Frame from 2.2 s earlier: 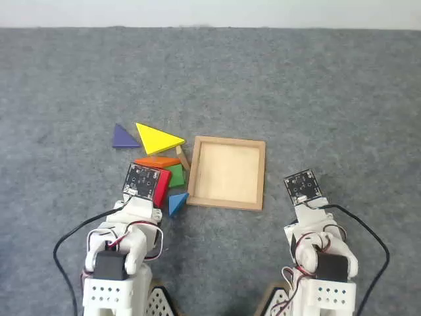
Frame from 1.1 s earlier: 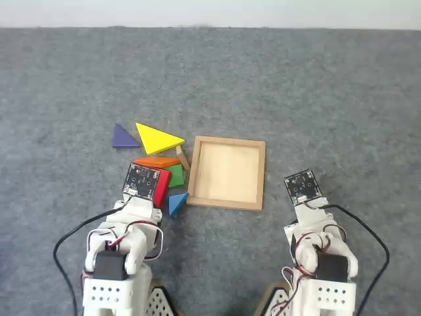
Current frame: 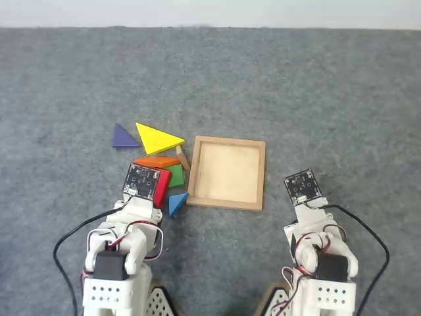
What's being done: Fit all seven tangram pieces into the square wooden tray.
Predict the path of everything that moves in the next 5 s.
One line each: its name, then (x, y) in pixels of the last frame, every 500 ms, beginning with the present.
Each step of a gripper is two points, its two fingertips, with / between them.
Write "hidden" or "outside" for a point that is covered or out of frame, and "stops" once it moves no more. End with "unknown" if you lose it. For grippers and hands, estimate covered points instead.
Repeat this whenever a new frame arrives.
large red triangle: (156, 185) (156, 185) (156, 185) (156, 185) (156, 185) (155, 186) (153, 186) (151, 185) (148, 184) (146, 188) (144, 193)
green square: (174, 176) (174, 176) (174, 176) (174, 176) (174, 176) (174, 176) (173, 176) (173, 177) (173, 177) (174, 184) (175, 192)
small blue triangle: (176, 203) (176, 203) (176, 203) (176, 203) (176, 203) (176, 203) (176, 203) (176, 203) (176, 203) (177, 208) (177, 215)
left gripper: (139, 205)/(145, 207) (146, 207)/(151, 209) (118, 205)/(124, 207) (98, 188)/(103, 190) (127, 170)/(132, 171) (143, 171)/(151, 171) (142, 172)/(156, 167) (138, 171)/(157, 161) (134, 171)/(159, 155) (132, 175)/(162, 167) (132, 180)/(165, 183)

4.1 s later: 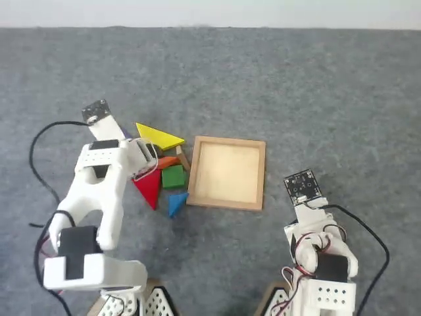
large red triangle: (147, 184) (145, 189) (143, 194) (141, 197) (141, 198) (139, 197) (130, 208) (116, 228) (116, 228) (119, 221) (129, 199)
orange parallelogram: (159, 163) (155, 164) (151, 164) (148, 164) (149, 165) (152, 166) (158, 169) (163, 171) stops
green square: (173, 177) (174, 186) (175, 194) (176, 201) (175, 201) (175, 201) (179, 204) (184, 209) stops
small blue triangle: (176, 203) (177, 209) (177, 216) (178, 221) (178, 221) (178, 221) (177, 224) (176, 228) stops
left gripper: (133, 171)/(160, 154) (132, 176)/(162, 170) (132, 182)/(165, 186) (133, 185)/(168, 198) (134, 184)/(169, 195) (131, 183)/(164, 193) (134, 183)/(165, 198) (120, 203)/(154, 223) (92, 234)/(117, 251) (99, 231)/(122, 255) (112, 213)/(140, 233)

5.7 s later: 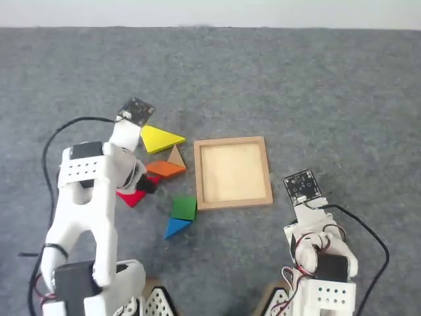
large red triangle: (133, 189) (133, 189) (133, 189) (115, 190) (111, 190) (107, 190) (103, 190) (103, 190) (103, 190) (105, 193) (110, 196)
left gripper: (123, 176)/(155, 190) (117, 172)/(139, 199) (121, 176)/(135, 208) (122, 177)/(134, 197) (108, 183)/(128, 191) (94, 190)/(122, 185) (80, 196)/(116, 179) (88, 179)/(125, 163) (86, 198)/(124, 175) (89, 198)/(117, 181) (98, 185)/(121, 176)

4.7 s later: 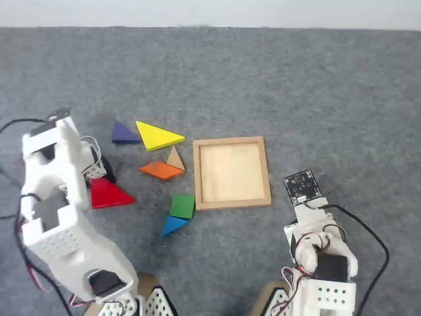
large red triangle: (107, 195) (113, 196) (119, 198) (122, 198) (122, 198) (121, 199) (119, 202) (117, 204) (115, 206) stops
left gripper: (90, 195)/(114, 182) (103, 178)/(125, 172) (116, 161)/(135, 161) (115, 192)/(149, 195) (99, 196)/(138, 197) (91, 197)/(127, 194) (94, 199)/(128, 196) (96, 201)/(130, 199) (94, 198)/(128, 196) (89, 190)/(125, 189) (87, 214)/(125, 209)

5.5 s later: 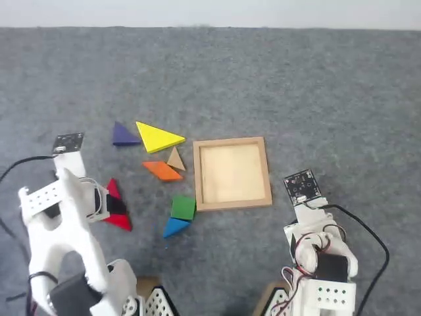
large red triangle: (112, 207) (112, 207) (112, 207) (112, 207) (114, 207) (126, 207) (152, 206) (167, 205) (174, 205) (185, 208) (182, 204)
orange parallelogram: (162, 171) (162, 171) (162, 171) (162, 171) (162, 171) (163, 170) (166, 168) (168, 167) (171, 166) hidden hidden
green square: (183, 207) (183, 207) (183, 207) (183, 207) (183, 207) (184, 207) (185, 206) (189, 206) (194, 207) (207, 213) (209, 216)
small blue triangle: (174, 226) (174, 226) (174, 226) (174, 226) (174, 226) (177, 226) (184, 227) (188, 227) (191, 227) (201, 232) (200, 233)
square wooden tray: (232, 174) (232, 174) (232, 174) (232, 174) (232, 174) (232, 174) (232, 174) (234, 174) (237, 174) (242, 174) (242, 174)
left gripper: (90, 215)/(126, 211) (91, 215)/(127, 211) (90, 215)/(131, 212) (91, 214)/(134, 212) (94, 215)/(134, 213) (109, 212)/(142, 214) (136, 206)/(165, 212) (152, 202)/(177, 209) (159, 199)/(182, 207) (172, 197)/(191, 209) (174, 195)/(192, 207)

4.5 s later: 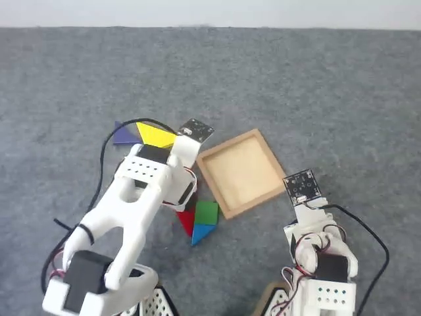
large red triangle: (185, 208) (182, 204) (179, 201) (176, 197) (184, 167) hidden hidden (232, 143) (237, 149) (241, 156) (239, 156)
green square: (207, 213) (209, 216) (211, 218) (214, 221) stops
left gripper: (172, 197)/(191, 209) (174, 195)/(192, 207) (175, 192)/(193, 205) (177, 190)/(193, 203) (193, 157)/(208, 171) (225, 140)/(240, 154) (229, 135)/(245, 149) (227, 138)/(242, 153) (235, 144)/(249, 160) (240, 150)/(254, 166) (237, 151)/(252, 167)

